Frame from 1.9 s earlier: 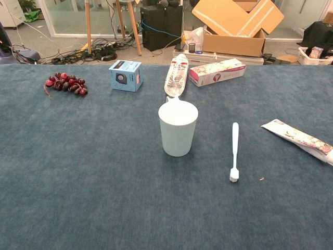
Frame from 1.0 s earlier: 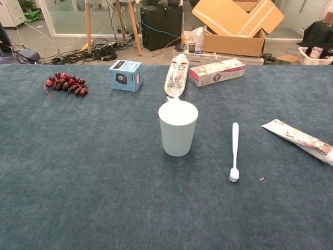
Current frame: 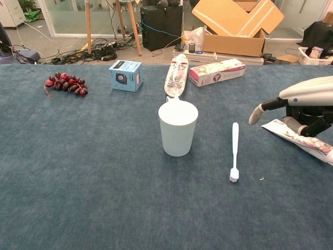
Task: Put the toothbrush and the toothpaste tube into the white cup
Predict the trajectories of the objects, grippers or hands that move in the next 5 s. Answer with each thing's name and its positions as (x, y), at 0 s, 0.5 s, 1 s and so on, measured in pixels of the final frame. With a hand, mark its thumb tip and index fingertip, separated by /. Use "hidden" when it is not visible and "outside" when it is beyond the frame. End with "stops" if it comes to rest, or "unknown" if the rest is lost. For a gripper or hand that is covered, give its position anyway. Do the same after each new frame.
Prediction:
light blue toothbrush: (235, 152) (235, 152) (235, 152) (235, 152) (235, 152) (235, 152) (240, 153) (247, 155) stops
five-fingered robot hand: (285, 119)/(251, 123) (271, 133)/(240, 140) (260, 142)/(231, 152) (253, 146)/(225, 155) (251, 150)/(223, 160) (256, 150)/(228, 160) (265, 148)/(237, 159) (270, 142)/(243, 155) (280, 146)/(254, 147) (282, 155)/(253, 142) (274, 159)/(246, 145)

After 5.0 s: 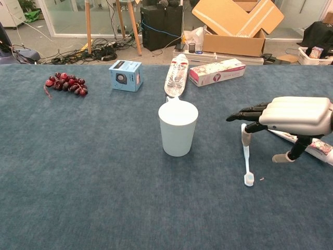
light blue toothbrush: (247, 155) (247, 155) (247, 155) (247, 155) (247, 155) (248, 155) (252, 156) (259, 147) (264, 126) (263, 109) (250, 83)
five-fingered robot hand: (274, 159)/(246, 145) (262, 157)/(239, 148) (263, 159)/(238, 148) (260, 160)/(236, 149) (257, 161)/(236, 150) (256, 161)/(239, 151) (257, 160)/(248, 153) (257, 156)/(253, 149) (262, 133)/(259, 125) (260, 116)/(258, 109) (246, 92)/(245, 83)

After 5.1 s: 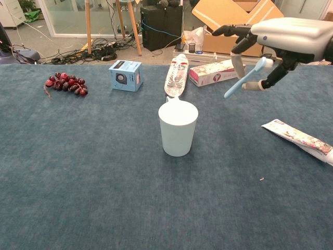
light blue toothbrush: (247, 77) (225, 50) (204, 49) (196, 65) (192, 82) (184, 97) (191, 110) (192, 113) stops
five-fingered robot hand: (243, 86)/(241, 78) (220, 62)/(219, 53) (197, 61)/(198, 52) (190, 75)/(191, 68) (188, 89)/(189, 83) (178, 97)/(178, 90) (176, 88)/(167, 75) (209, 64)/(194, 45) (283, 55)/(265, 42) outside outside

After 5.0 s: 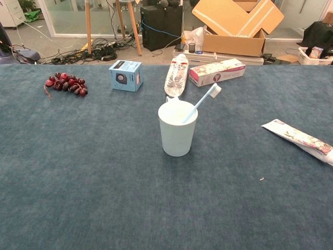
floral toothpaste tube: (303, 142) (303, 142) (300, 142) (289, 149) (277, 149) (282, 151) (283, 151) (282, 151) (277, 150) (270, 149) (266, 148)
five-fingered robot hand: outside outside (332, 167)/(326, 156) (332, 178)/(310, 168) (323, 174)/(286, 167) (332, 158)/(301, 154) (332, 173)/(317, 164) (331, 173)/(305, 164) (319, 173)/(287, 164) (304, 170)/(271, 162) (298, 163)/(263, 157)

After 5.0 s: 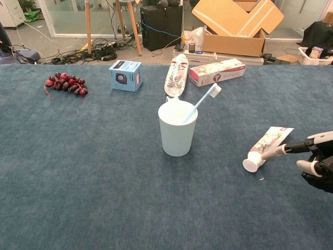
floral toothpaste tube: (266, 148) (270, 148) (269, 148) (269, 148) (269, 148) (271, 150) (276, 147) (281, 130) (284, 102) (271, 60) (237, 29)
five-fingered robot hand: (298, 163)/(263, 157) (316, 152)/(288, 154) (300, 155)/(274, 144) (285, 156)/(258, 141) (279, 160)/(253, 144) (276, 161)/(258, 150) (277, 157)/(266, 148) (283, 135)/(272, 123) (289, 101)/(284, 93) (273, 59)/(271, 49) (238, 24)/(237, 15)

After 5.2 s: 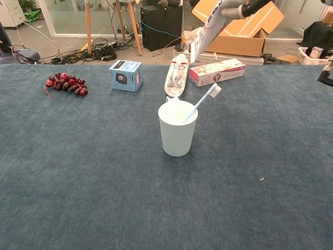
floral toothpaste tube: (219, 20) (186, 29) (183, 48) (181, 62) (184, 67) (188, 67) (189, 75) (187, 89) (184, 101) (183, 107) (183, 108)
five-fingered robot hand: (221, 12)/(220, 4) (188, 19)/(187, 10) (181, 38)/(181, 27) (178, 53)/(178, 42) (181, 58)/(181, 48) (185, 58)/(184, 48) (187, 66)/(186, 56) (185, 79)/(184, 70) (182, 92)/(181, 84) (180, 100)/(179, 91) (181, 101)/(180, 92)

